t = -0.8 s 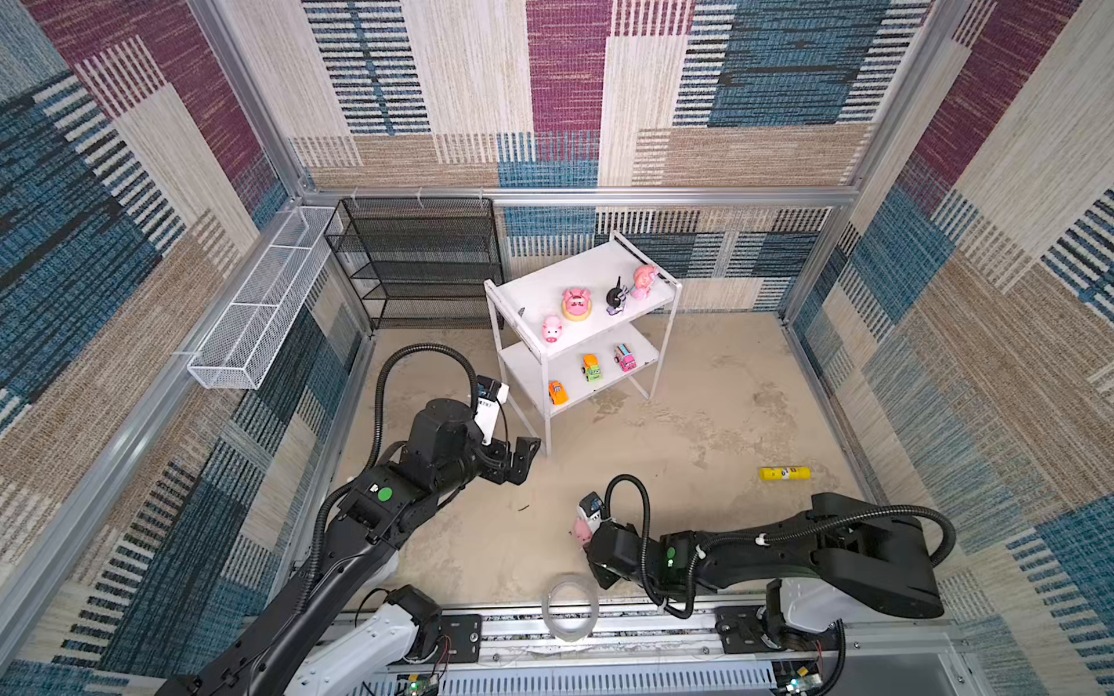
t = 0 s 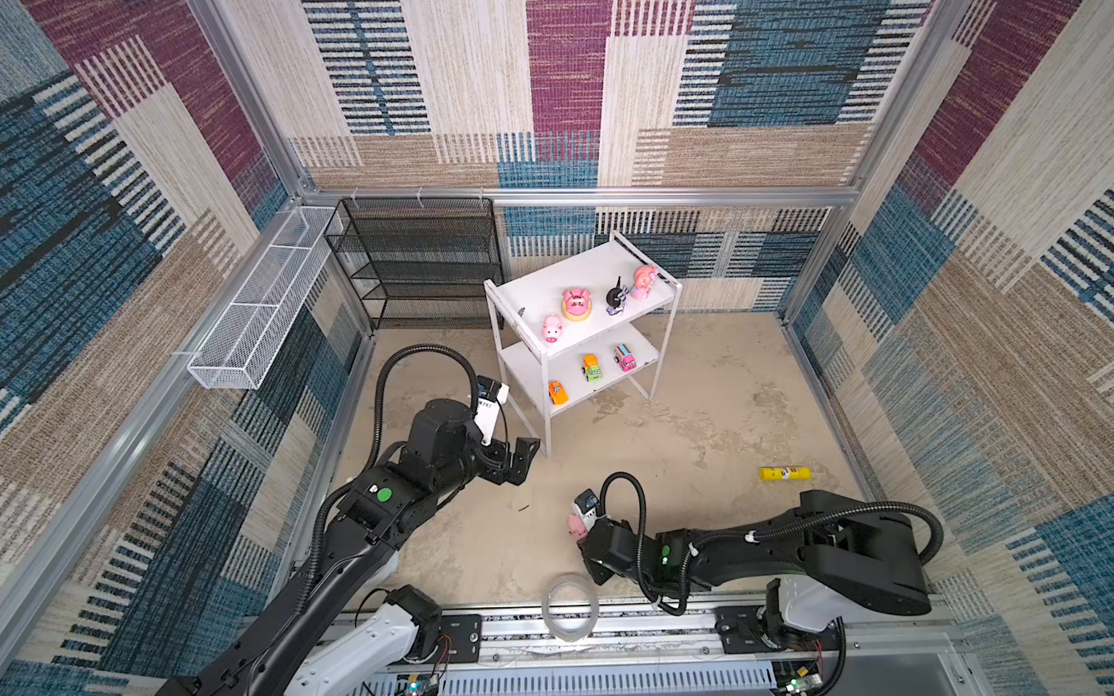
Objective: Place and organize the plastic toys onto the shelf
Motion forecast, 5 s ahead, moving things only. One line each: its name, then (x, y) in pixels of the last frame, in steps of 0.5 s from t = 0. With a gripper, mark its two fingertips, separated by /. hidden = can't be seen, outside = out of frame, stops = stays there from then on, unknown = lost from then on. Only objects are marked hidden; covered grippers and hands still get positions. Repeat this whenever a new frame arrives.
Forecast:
pink pig toy: (578, 525) (577, 521) (576, 519) (572, 517) (577, 486) (580, 439) (583, 389) stops
robot's left gripper: (492, 426)/(538, 442) (491, 426)/(538, 443) (491, 426)/(537, 443) (491, 426)/(537, 443) (490, 426)/(537, 442) (489, 425)/(535, 441) (489, 425)/(535, 441) (488, 425)/(534, 441) (488, 425)/(534, 441) (481, 430)/(528, 442) (429, 441)/(479, 437)
robot's right gripper: (580, 544)/(591, 536) (585, 534)/(591, 530) (582, 539)/(596, 527) (575, 531)/(585, 520) (579, 504)/(584, 499) (592, 410)/(599, 407) (585, 396)/(593, 394) (579, 390)/(589, 387) (578, 392)/(593, 387) (612, 418)/(652, 411) (708, 419)/(752, 433)

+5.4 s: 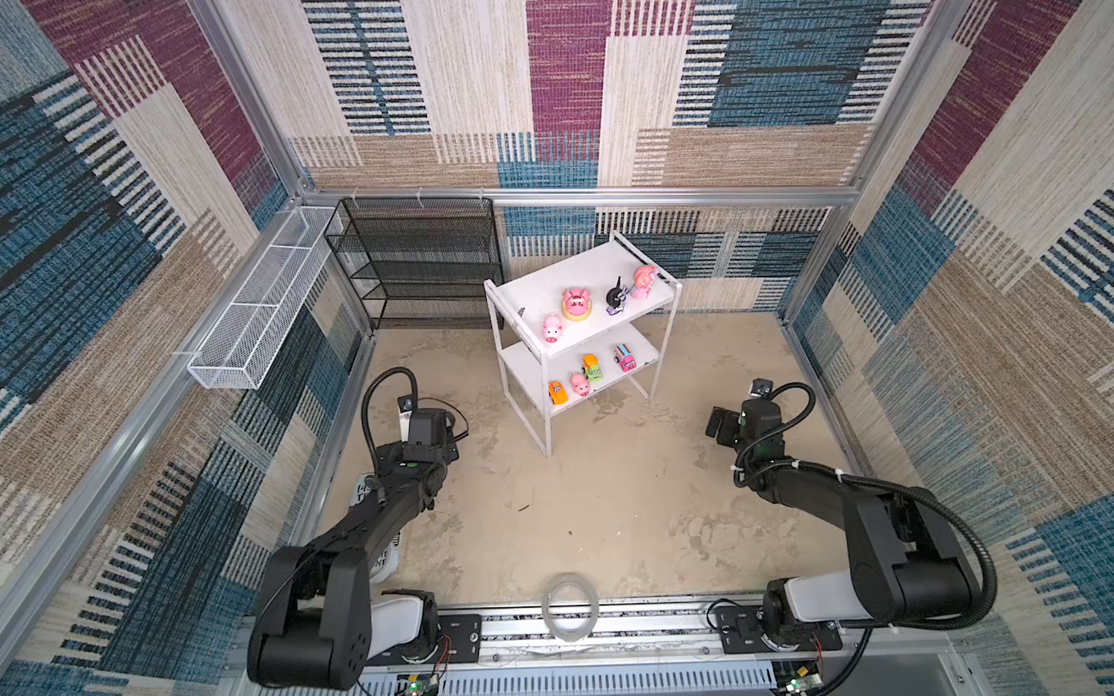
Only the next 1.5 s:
robot's left gripper: (391, 451)/(438, 438) (404, 425)/(449, 417) stops

